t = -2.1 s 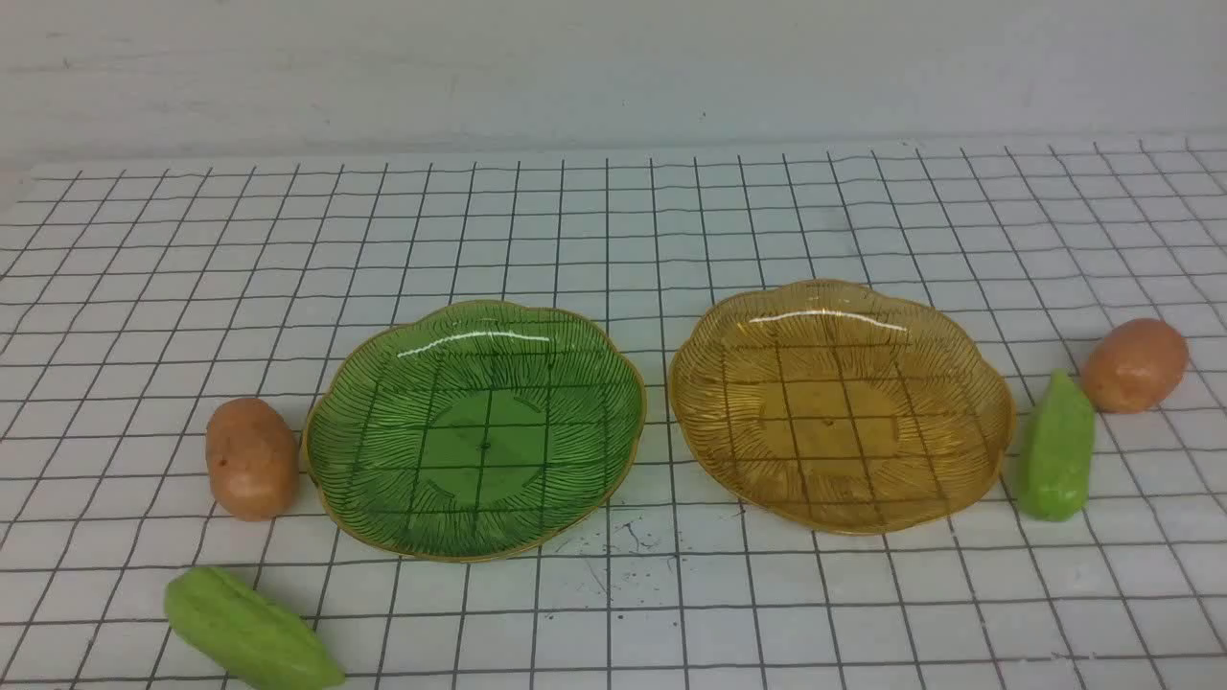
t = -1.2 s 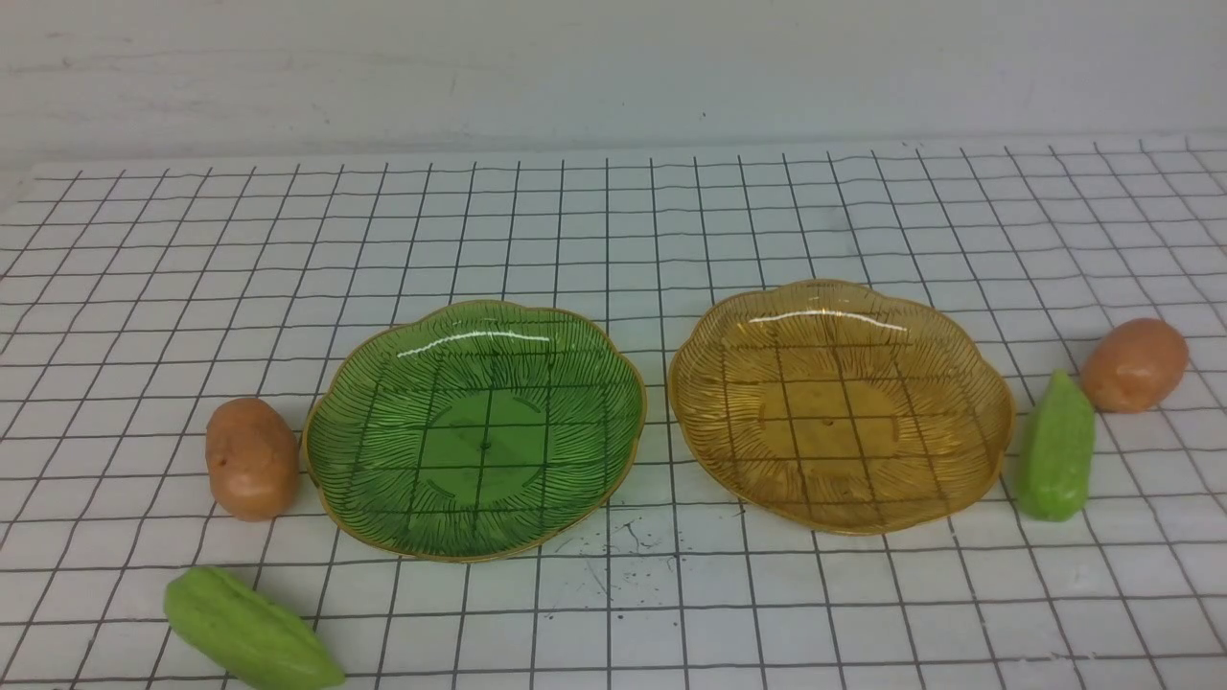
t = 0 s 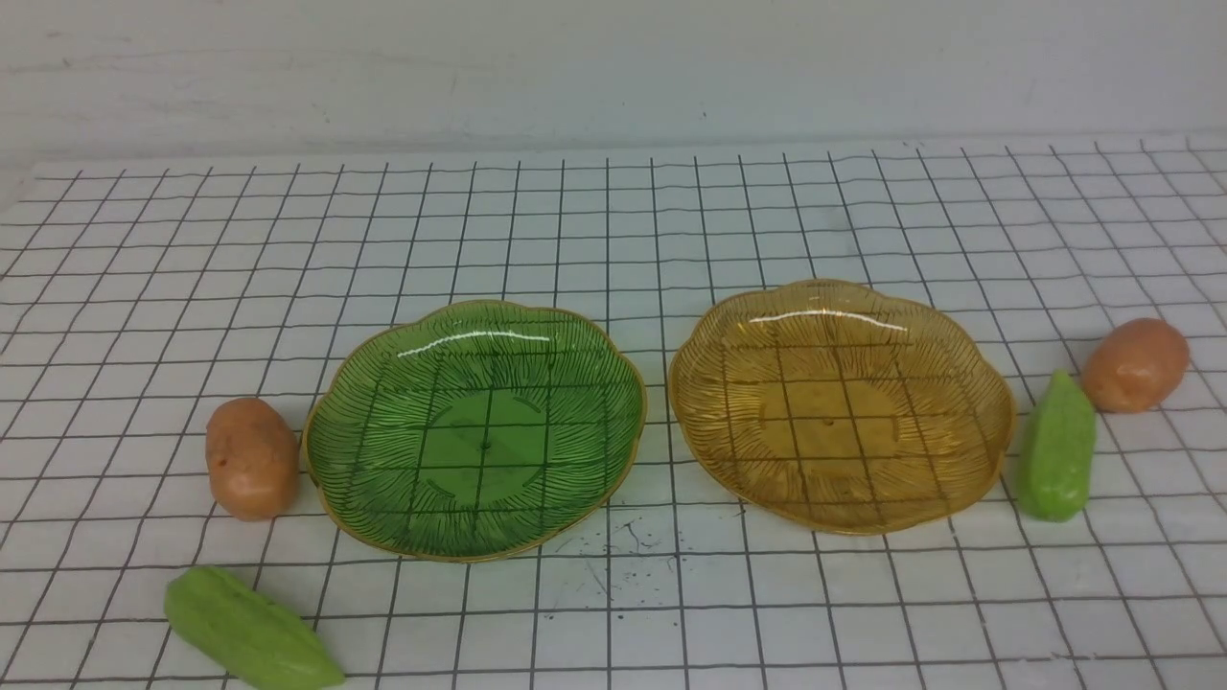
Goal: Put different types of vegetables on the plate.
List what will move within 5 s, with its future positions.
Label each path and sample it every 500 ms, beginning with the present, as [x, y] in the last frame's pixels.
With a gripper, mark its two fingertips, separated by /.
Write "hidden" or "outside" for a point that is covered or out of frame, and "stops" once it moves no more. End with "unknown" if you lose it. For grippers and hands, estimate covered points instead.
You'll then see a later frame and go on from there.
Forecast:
green gourd: [251, 631] [251, 631] [251, 631] [251, 631] [251, 631] [231, 604] [386, 392] [415, 447] [418, 454] [413, 458] [408, 459]
green gourd: [1056, 448] [1056, 448] [1056, 448] [1056, 448] [1056, 448] [1056, 448] [1056, 448] [1056, 448] [1056, 448] [1060, 452] [1050, 392]
robot's left gripper: outside [159, 652]/[159, 652] [172, 609]/[172, 609] [158, 613]/[238, 561] [171, 645]/[268, 574] [194, 595]/[254, 565] [363, 322]/[409, 298] [363, 381]/[422, 363] [372, 338]/[376, 338] [201, 316]/[201, 316] [193, 343]/[193, 343]
robot's right gripper: outside outside outside [1143, 680]/[1143, 680] [1139, 664]/[1139, 664] [1149, 657]/[1149, 657] [1176, 590]/[1176, 590] [1174, 431]/[1176, 432] [1061, 441]/[1147, 456] [1031, 438]/[1121, 454] [1067, 469]/[1130, 476]

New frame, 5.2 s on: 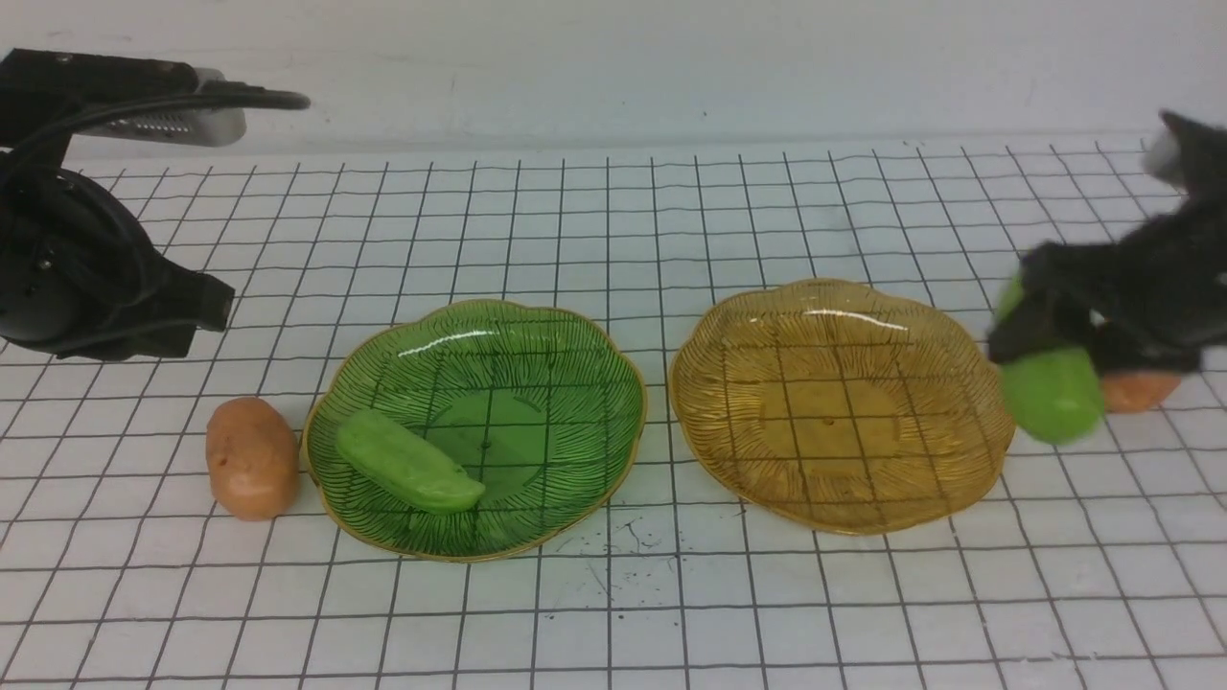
green gourd: [1045, 362] [762, 390] [479, 418] [475, 425] [470, 433] stops
brown potato: [251, 458] [251, 458] [251, 458] [251, 458] [251, 458] [247, 423] [327, 341] [684, 331] [824, 388] [905, 362] [842, 380]
brown potato: [1135, 364] [1135, 364] [1135, 364] [1135, 364] [1135, 364] [1135, 364] [1135, 364] [1135, 364] [1137, 366] [1092, 325] [989, 277]
robot's left gripper: [183, 338]/[183, 338] [180, 353]/[180, 353] [169, 380]/[169, 380] [111, 392]/[112, 392] [163, 403]/[259, 386] [209, 454]/[276, 438] [399, 236]/[464, 236] [721, 288]/[787, 306] [727, 355]/[816, 372] [721, 238]/[736, 243] [478, 111]/[478, 111]
robot's right gripper: [1014, 373]/[1074, 388] [568, 333]/[617, 337] [516, 392]/[590, 389] [801, 226]/[823, 226] [1057, 62]/[1057, 62] [1068, 69]/[1068, 69] outside [1199, 261]/outside [1101, 333]/[1188, 382] [1108, 322]/[1175, 358] [851, 316]/[914, 326]

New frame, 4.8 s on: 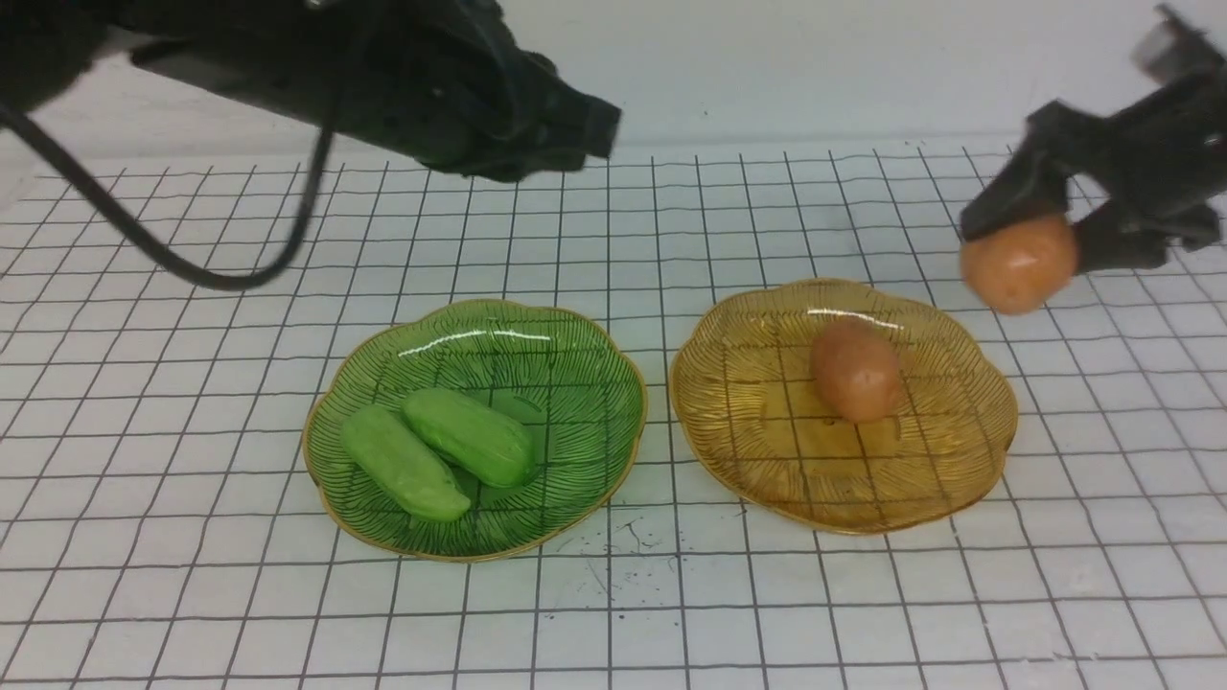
brown potato: [855, 368] [822, 398] [788, 429] [787, 447] [799, 448] stops
brown potato: [1020, 259] [942, 304] [863, 350] [837, 366] stops
robot's left gripper: [583, 150]/[583, 150] [340, 177]/[340, 177] [201, 236]/[201, 236] [114, 285]/[114, 285] [87, 281]/[87, 281] [92, 301]/[92, 301] [15, 492]/[15, 492] outside outside outside outside
robot's right gripper: [965, 234]/[1024, 267] [788, 365]/[855, 368] [822, 399]/[893, 390] [962, 119]/[963, 119] outside outside outside outside outside outside outside

